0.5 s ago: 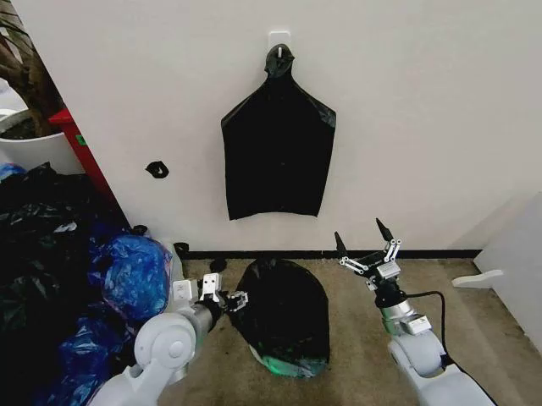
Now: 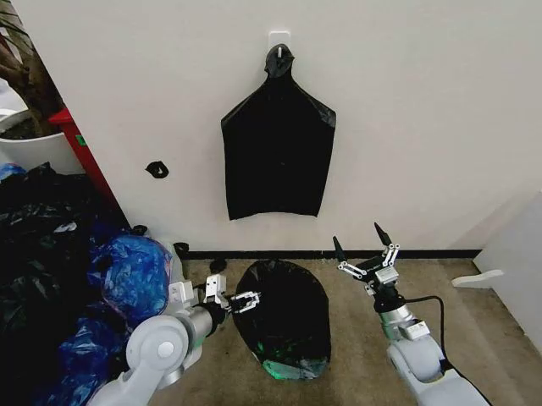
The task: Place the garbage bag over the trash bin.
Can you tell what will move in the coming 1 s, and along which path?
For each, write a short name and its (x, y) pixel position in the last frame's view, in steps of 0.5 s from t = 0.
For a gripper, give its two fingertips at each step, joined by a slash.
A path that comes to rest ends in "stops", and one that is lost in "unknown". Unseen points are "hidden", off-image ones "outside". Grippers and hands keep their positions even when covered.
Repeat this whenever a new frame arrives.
robot's left gripper: (233, 291)/(261, 287) (190, 228)/(225, 228) (182, 220)/(219, 220)
robot's right gripper: (374, 224)/(338, 238) (410, 224)/(370, 228) (430, 229)/(384, 230)

